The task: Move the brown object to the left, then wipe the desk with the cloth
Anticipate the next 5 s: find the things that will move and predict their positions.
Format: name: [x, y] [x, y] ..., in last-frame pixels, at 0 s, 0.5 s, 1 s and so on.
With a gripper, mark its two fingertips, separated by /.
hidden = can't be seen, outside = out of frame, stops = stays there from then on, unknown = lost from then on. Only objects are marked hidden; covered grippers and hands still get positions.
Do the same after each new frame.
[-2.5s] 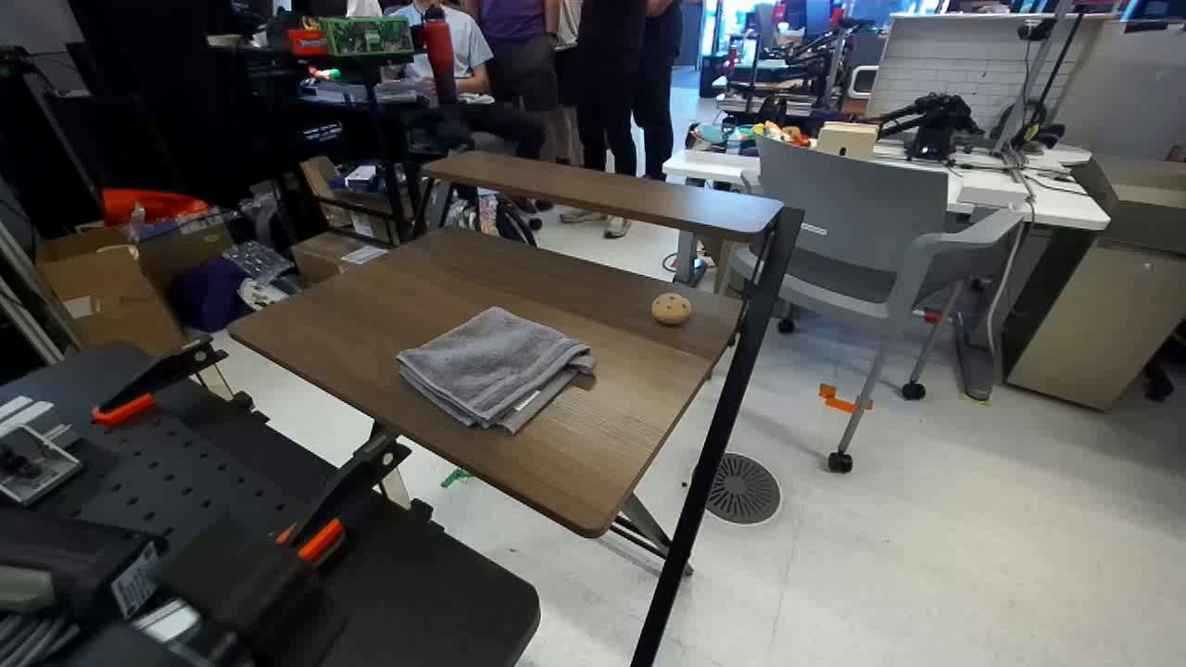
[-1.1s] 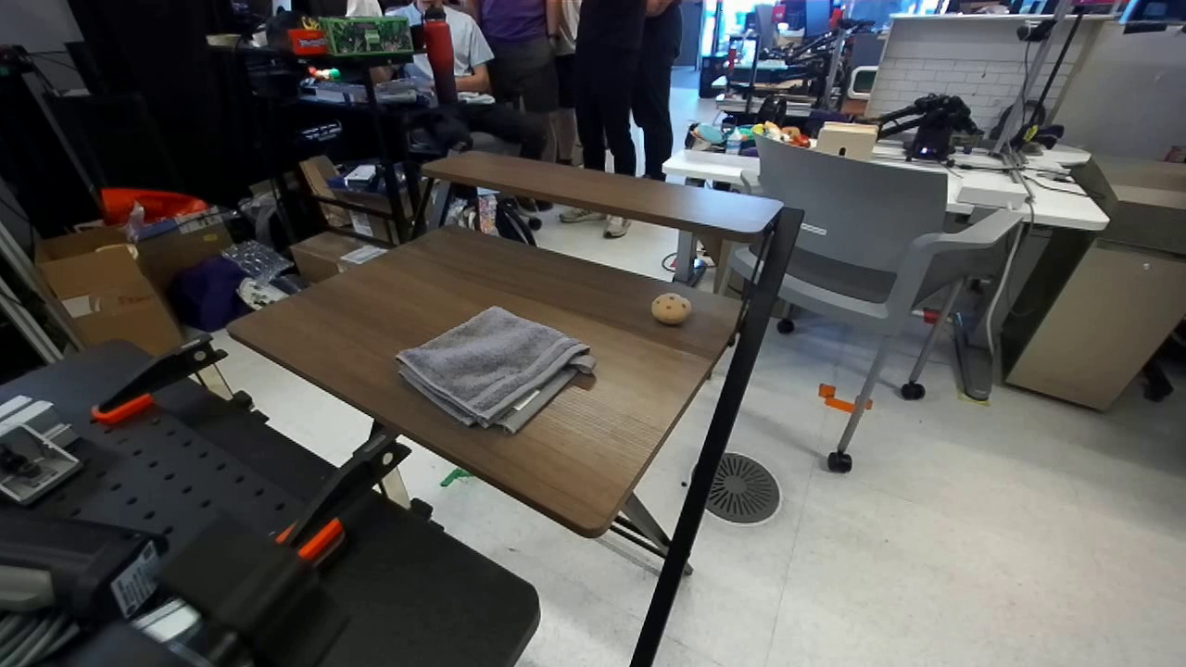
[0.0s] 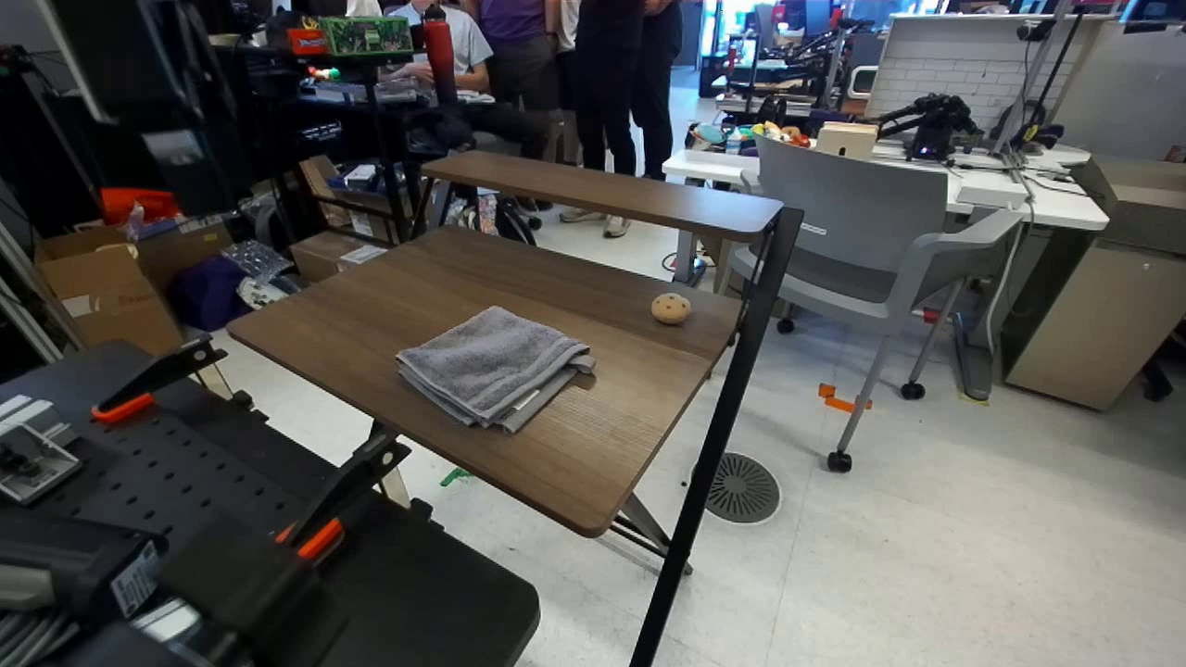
gripper: [210, 207]/[237, 187] [290, 320]/[328, 272] [288, 311]/[325, 265] [290, 312]/[327, 265] [419, 277]/[441, 212] [453, 223]/[469, 166] [487, 193]/[501, 150] [599, 158]/[630, 123] [631, 196]/[672, 166] [648, 206]/[672, 175] [658, 213]/[652, 194]

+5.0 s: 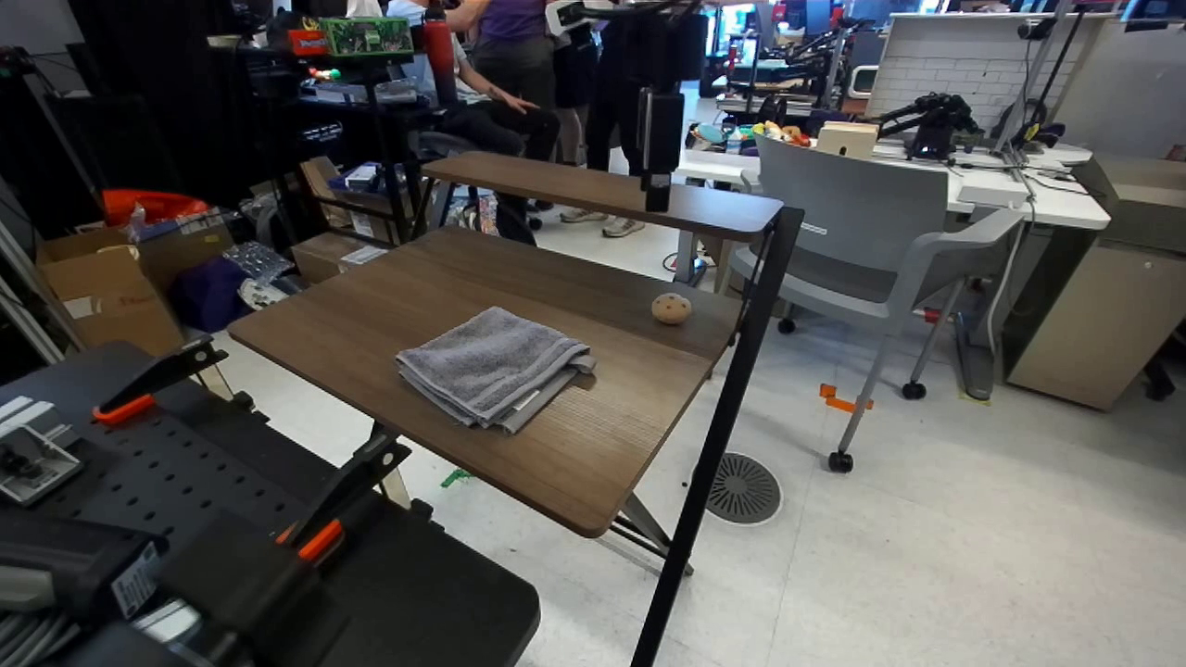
gripper: [658, 213]/[652, 194] [706, 215]/[677, 205] [709, 244]/[675, 225] [657, 294]/[648, 254] [671, 275]/[659, 230] [684, 283]/[667, 239] [702, 316]/[684, 273] [661, 311]/[646, 268] [669, 315]/[657, 272] [663, 319]/[659, 276] [661, 324]/[663, 290]

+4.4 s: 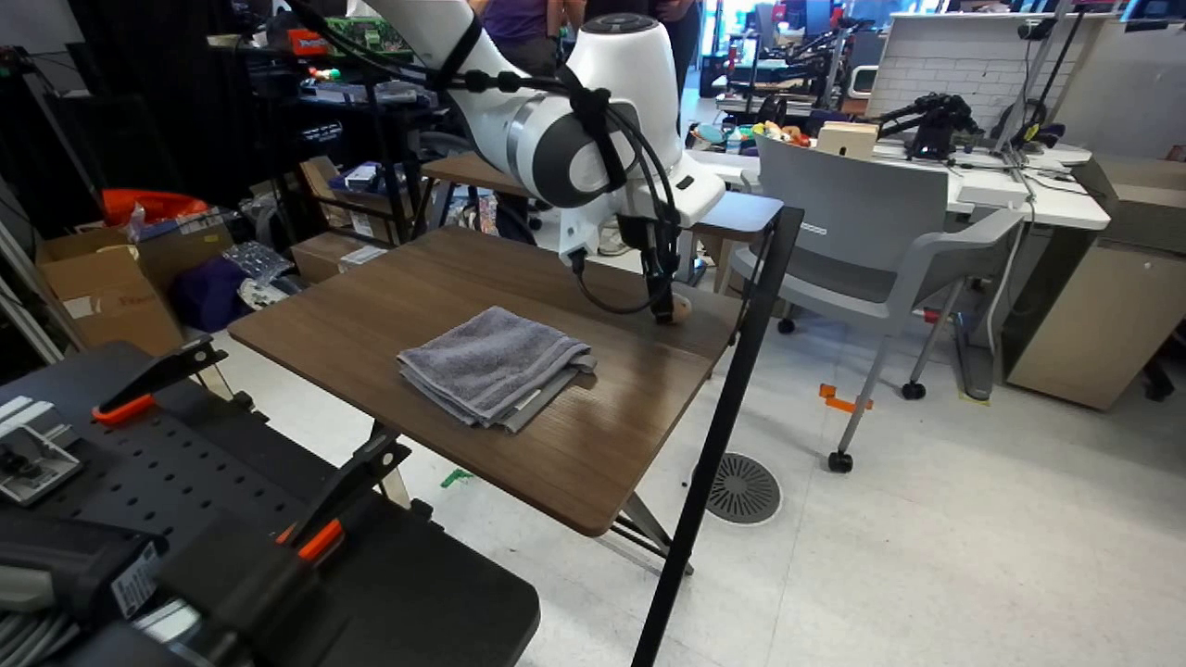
brown spotted plush ball: [671, 309] [673, 308] [639, 291] [549, 249] [460, 208] [405, 160] [440, 185] [477, 228] [468, 260] [468, 274] [469, 276]
gripper: [664, 320]/[658, 277] [660, 322]/[661, 284] [668, 318]/[670, 304] [619, 293]/[618, 288] [490, 229]/[488, 224] [389, 155]/[390, 149] [436, 186]/[437, 181] [475, 238]/[477, 233] [469, 255]/[482, 235] [451, 234]/[471, 213] [432, 226]/[456, 208]

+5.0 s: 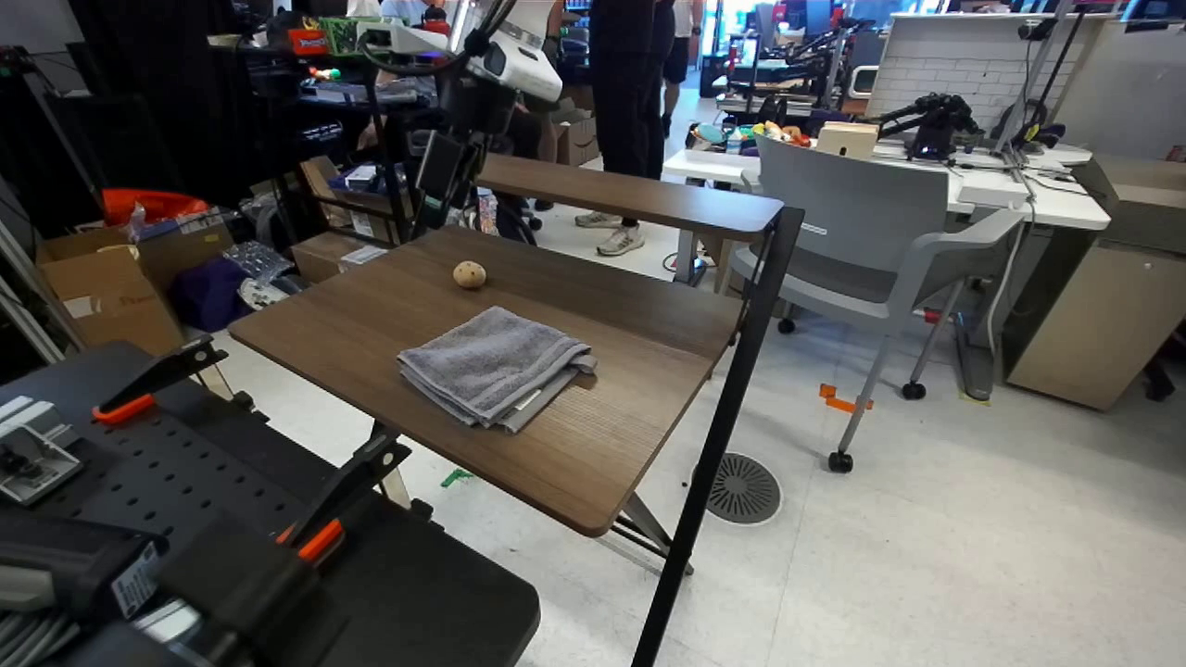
folded grey cloth: [495, 367] [495, 367] [495, 367] [495, 367] [495, 367] [496, 368] [497, 369] [501, 370] [540, 365] [580, 359] [634, 348]
gripper: [432, 226]/[456, 208] [476, 248]/[495, 227] [506, 294]/[517, 275] [508, 293]/[517, 275] [559, 311]/[536, 297] [575, 304]/[536, 291] [507, 332]/[475, 303] [510, 366]/[483, 334] [528, 366]/[504, 334] [590, 380]/[578, 344] [661, 379]/[658, 337]

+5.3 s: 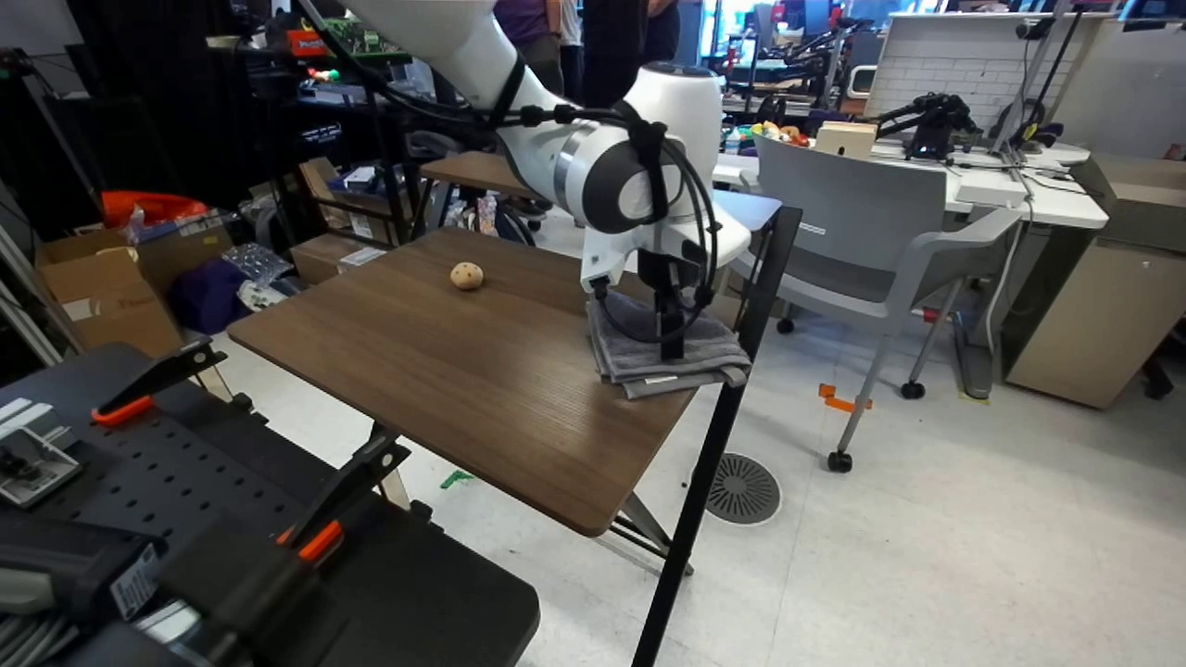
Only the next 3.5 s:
folded grey cloth: [663, 343] [575, 324] [563, 393] [556, 469] [537, 456] [473, 405] [417, 370] [408, 363]
gripper: [668, 365]/[663, 323] [583, 336]/[564, 302] [531, 371]/[499, 345] [562, 444]/[514, 430] [548, 441]/[498, 432] [474, 393]/[434, 370] [413, 349]/[376, 316] [417, 352]/[382, 319]

